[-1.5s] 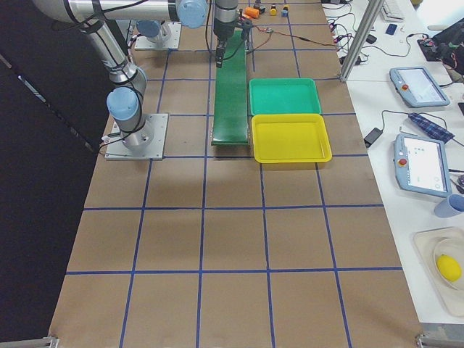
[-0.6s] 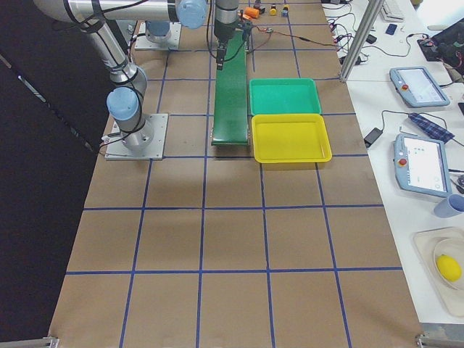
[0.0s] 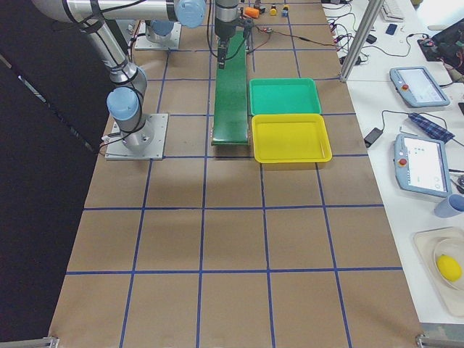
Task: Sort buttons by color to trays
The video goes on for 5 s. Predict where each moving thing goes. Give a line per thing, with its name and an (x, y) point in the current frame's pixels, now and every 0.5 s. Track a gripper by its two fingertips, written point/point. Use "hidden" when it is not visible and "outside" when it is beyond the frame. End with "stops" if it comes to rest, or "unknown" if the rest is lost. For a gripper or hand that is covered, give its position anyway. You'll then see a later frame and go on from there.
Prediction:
orange cylinder: (246, 17) (246, 17) (246, 17) (246, 18) (242, 24) (238, 29) (235, 34) (235, 39) (233, 42) (229, 45) (231, 47)
robot's left gripper: outside/(245, 4) (250, 10)/(243, 15) (251, 18)/(242, 23) (249, 21)/(244, 24) (249, 16)/(244, 19) (244, 27)/(237, 29) (242, 36)/(234, 38) (251, 19)/(238, 24) (253, 2)/(244, 7) (254, 3)/(248, 9) (255, 9)/(249, 15)

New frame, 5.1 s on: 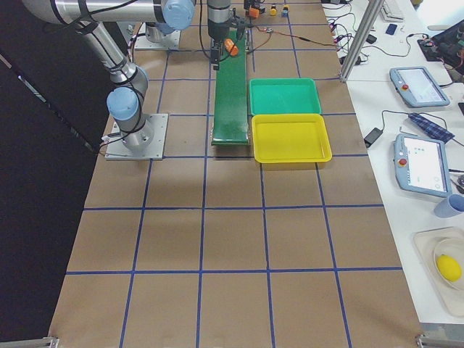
orange cylinder: (231, 48) (231, 50) (231, 52) (231, 54) (231, 57) (231, 59) (231, 61) (231, 63) (231, 66) (231, 68) (231, 70)
orange cylinder: (252, 12) (250, 9) (247, 6) (242, 12) (234, 24) (233, 31) (232, 36) (231, 41) (231, 44) (231, 46) (231, 48)
robot's left gripper: (255, 10)/(249, 16) (254, 13)/(251, 16) (253, 7)/(249, 11) (244, 8)/(237, 10) (235, 23)/(228, 24) (236, 34)/(228, 35) (243, 29)/(229, 32) (254, 9)/(241, 13) outside/(253, 1) (262, 1)/(257, 6) (262, 5)/(258, 11)

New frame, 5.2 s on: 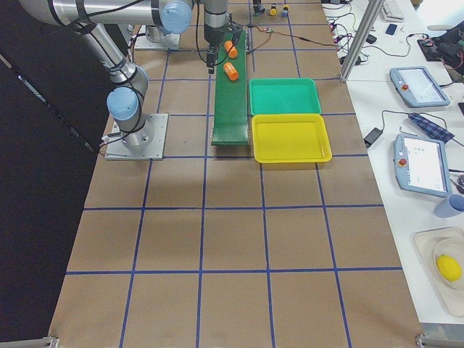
orange cylinder: (231, 71) (231, 74) (231, 76) (231, 79) (231, 81) (231, 84) (231, 86) (231, 89) (231, 91) (231, 94) (231, 97)
orange cylinder: (231, 49) (231, 51) (231, 54) (231, 56) (231, 58) (231, 60) (231, 62) (231, 65) (231, 67) (231, 70) (230, 73)
green push button: (257, 7) (256, 6) hidden hidden hidden hidden hidden hidden (228, 53) (228, 56) (228, 58)
robot's left gripper: (261, 7)/(258, 12) (261, 5)/(259, 8) (251, 12)/(250, 15) (240, 24)/(240, 28) (238, 29)/(239, 33) (235, 32)/(237, 38) (235, 34)/(237, 42) (233, 42)/(236, 49) (241, 32)/(243, 38) (251, 6)/(250, 13) outside/(258, 4)

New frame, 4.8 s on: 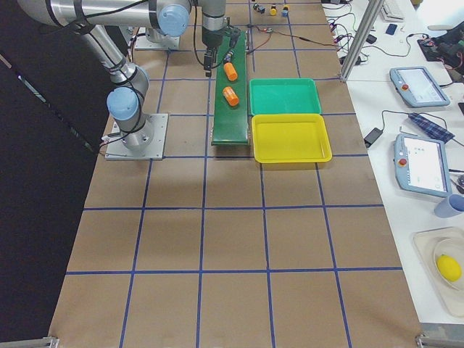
orange cylinder: (231, 96) (231, 99) (231, 102) (231, 105) (231, 108) (231, 111) (231, 114) (231, 117) (231, 120) (231, 123) (231, 126)
orange cylinder: (231, 72) (230, 74) (230, 77) (230, 79) (230, 82) (230, 84) (230, 87) (230, 90) (230, 93) (230, 95) (230, 98)
green push button: (228, 57) (228, 60) (228, 62) (228, 64) (228, 67) (228, 69) (228, 72) (228, 74) (228, 77) (228, 80) (228, 82)
green push button: (259, 9) (259, 9) (259, 9) (256, 7) (245, 18) (233, 34) (233, 40) (233, 45) hidden hidden hidden
robot's left gripper: outside/(255, 4) (266, 3)/(259, 9) (264, 10)/(257, 15) (261, 10)/(258, 13) (247, 21)/(246, 24) (235, 36)/(236, 40) (237, 37)/(238, 43) (253, 9)/(255, 16) outside/(271, 0) outside/(278, 7) (274, 6)/(275, 12)
robot's right gripper: (213, 63)/(208, 76) (213, 63)/(208, 76) (213, 63)/(208, 76) (215, 62)/(210, 75) (220, 58)/(215, 71) (220, 56)/(215, 70) (220, 56)/(214, 70) (217, 60)/(210, 73) (225, 66)/(211, 77) (230, 71)/(212, 78) (237, 67)/(217, 73)

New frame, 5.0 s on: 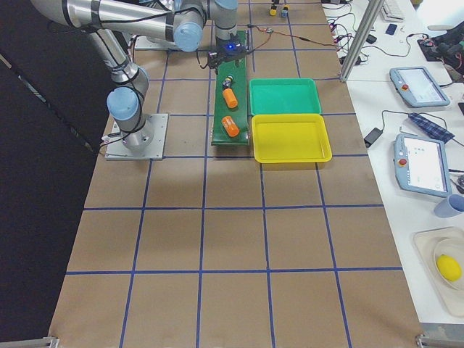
orange cylinder: (231, 126) (230, 129) (230, 133) (229, 136) (232, 143) (238, 155) (244, 167) (247, 171) stops
orange cylinder: (230, 98) (230, 101) (230, 104) (230, 106) (230, 109) (230, 112) (230, 114) (230, 117) (230, 120) (230, 122) (229, 125)
green push button: (228, 82) (228, 85) (228, 87) (227, 90) (228, 92) (230, 94) (231, 95) (246, 95) (268, 94) (280, 96) (282, 102)
yellow push button: (273, 11) (269, 8) (265, 6) hidden hidden hidden hidden hidden hidden hidden (231, 57)
robot's left gripper: (275, 5)/(276, 12) (275, 9)/(274, 15) (269, 4)/(270, 8) (251, 13)/(252, 19) (236, 32)/(237, 38) (237, 33)/(238, 41) (250, 12)/(251, 19) outside/(270, 4) (290, 1)/(287, 8) (291, 6)/(288, 13) (289, 9)/(286, 16)
robot's right gripper: (236, 67)/(217, 73) (238, 71)/(219, 76) (240, 75)/(222, 80) (240, 82)/(223, 86) (240, 91)/(222, 94) (237, 97)/(221, 98) (234, 99)/(226, 100) (246, 96)/(240, 97) (272, 93)/(266, 95) (284, 94)/(277, 98) (278, 77)/(265, 88)

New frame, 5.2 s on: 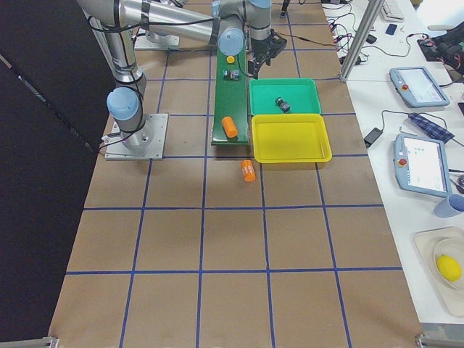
orange cylinder: (229, 127) (229, 130) (229, 132) (229, 137) (231, 150) (233, 163) (238, 173) stops
green push button: (231, 75) (231, 77) (231, 79) (231, 81) (231, 84) (231, 86) (231, 88) (231, 90) (241, 83) (264, 92) (273, 95)
yellow push button: (231, 57) (231, 59) (231, 61) (231, 64) (231, 66) (231, 67) hidden (231, 72) (230, 74) (230, 76) (230, 78)
yellow push button: (283, 12) hidden hidden hidden hidden hidden hidden hidden hidden (231, 57) (231, 57)
robot's left gripper: (287, 12)/(285, 17) (281, 3)/(280, 8) (261, 9)/(261, 15) (240, 26)/(241, 33) (237, 35)/(238, 42) (237, 33)/(239, 40) (239, 16)/(241, 24) outside/(244, 4) outside stops
robot's right gripper: (269, 67)/(257, 79) (255, 67)/(246, 80) (245, 72)/(240, 85) (241, 74)/(239, 87) (240, 72)/(239, 86) (238, 76)/(237, 90) (236, 80)/(235, 94) (235, 87)/(235, 93) (246, 81)/(245, 87) (272, 81)/(272, 87) (281, 78)/(281, 91)

